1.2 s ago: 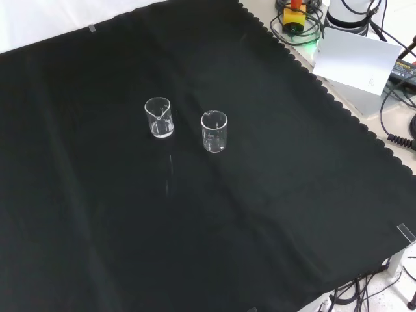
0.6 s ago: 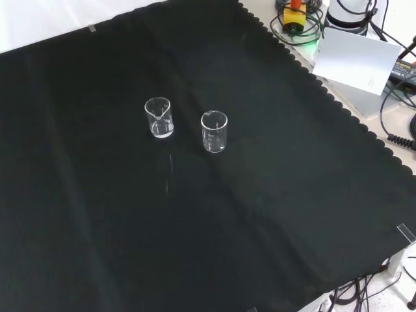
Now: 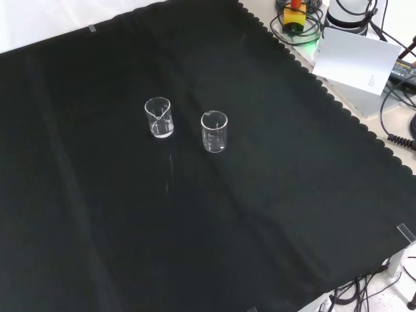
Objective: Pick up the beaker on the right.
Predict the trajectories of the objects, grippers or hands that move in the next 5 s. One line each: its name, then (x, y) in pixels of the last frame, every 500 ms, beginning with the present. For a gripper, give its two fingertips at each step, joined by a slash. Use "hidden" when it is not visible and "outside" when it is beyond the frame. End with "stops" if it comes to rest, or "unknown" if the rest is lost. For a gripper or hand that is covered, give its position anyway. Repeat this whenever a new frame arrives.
white and black robot gripper: outside outside (131, 32)/(181, 42) (126, 51)/(176, 57) (124, 73)/(173, 76) (127, 89)/(176, 90) (132, 99)/(180, 97) (132, 109)/(180, 105) (129, 116)/(176, 112) (130, 120)/(176, 115) (136, 124)/(176, 118)

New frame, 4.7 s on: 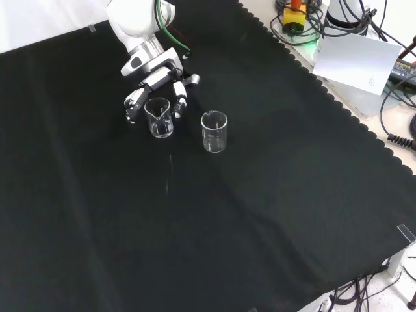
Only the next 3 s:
clear glass beaker: (159, 118) (159, 118) (160, 114) (160, 111) (165, 99) (172, 81) (177, 71)
white and black robot gripper: (132, 122)/(177, 116) (138, 125)/(176, 118) (141, 121)/(176, 118) (144, 117)/(177, 117) (149, 106)/(182, 106) (155, 89)/(191, 89) (159, 79)/(196, 78)

